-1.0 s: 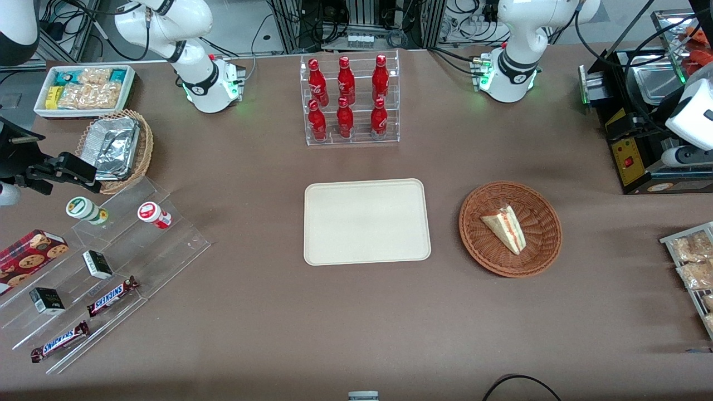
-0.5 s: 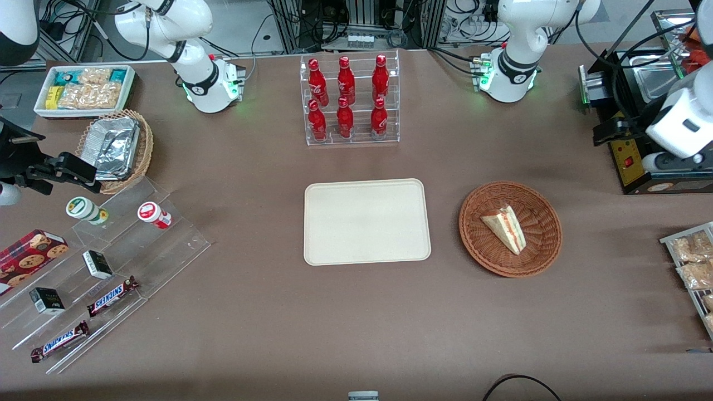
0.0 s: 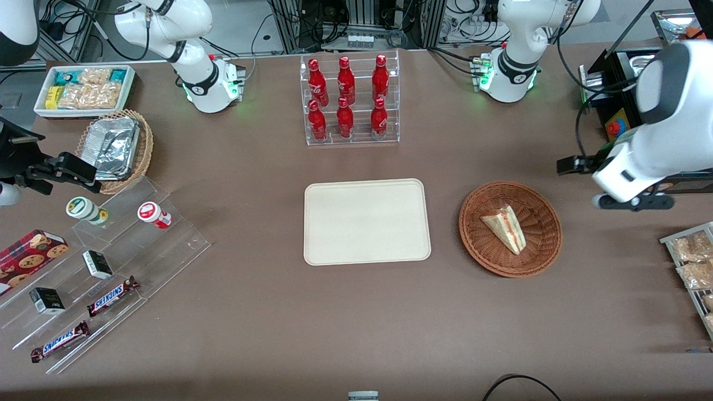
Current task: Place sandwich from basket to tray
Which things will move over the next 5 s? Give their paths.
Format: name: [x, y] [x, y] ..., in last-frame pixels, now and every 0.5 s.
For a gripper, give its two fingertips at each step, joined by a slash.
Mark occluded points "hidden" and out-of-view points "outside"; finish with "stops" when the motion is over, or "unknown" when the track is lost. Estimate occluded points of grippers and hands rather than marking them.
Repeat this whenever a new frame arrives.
triangular sandwich: [505, 228] [505, 228] [505, 228] [505, 228] [505, 228] [505, 228] [504, 226] [504, 224] [495, 218] [453, 215] [404, 214]
gripper: [562, 170]/[602, 170] [530, 199]/[565, 198] [514, 208]/[545, 200] [504, 220]/[528, 202] [499, 223]/[519, 202] [497, 226]/[515, 204] [496, 226]/[511, 208] [502, 223]/[507, 216] [497, 206]/[501, 203] [452, 199]/[457, 197] [403, 198]/[408, 197]

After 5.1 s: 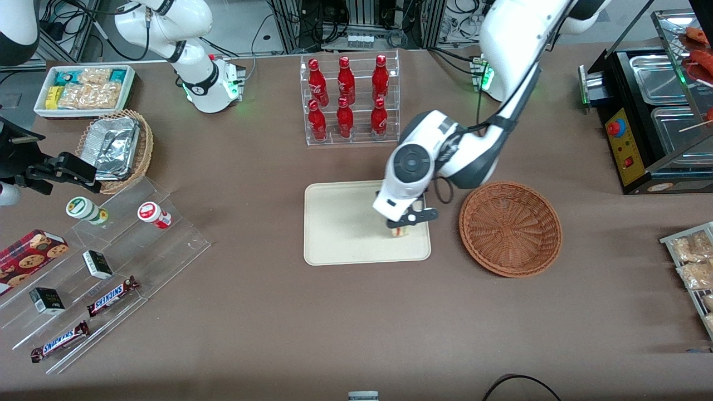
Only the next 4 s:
triangular sandwich: [398, 214] [366, 217] stops
gripper: [396, 198]/[401, 197] [363, 204]/[367, 202] [360, 205]/[364, 204] [353, 212]/[371, 206] [355, 197]/[387, 189] [406, 202]/[440, 193] [473, 197]/[512, 193] [531, 166]/[574, 168] [578, 144]/[624, 145]

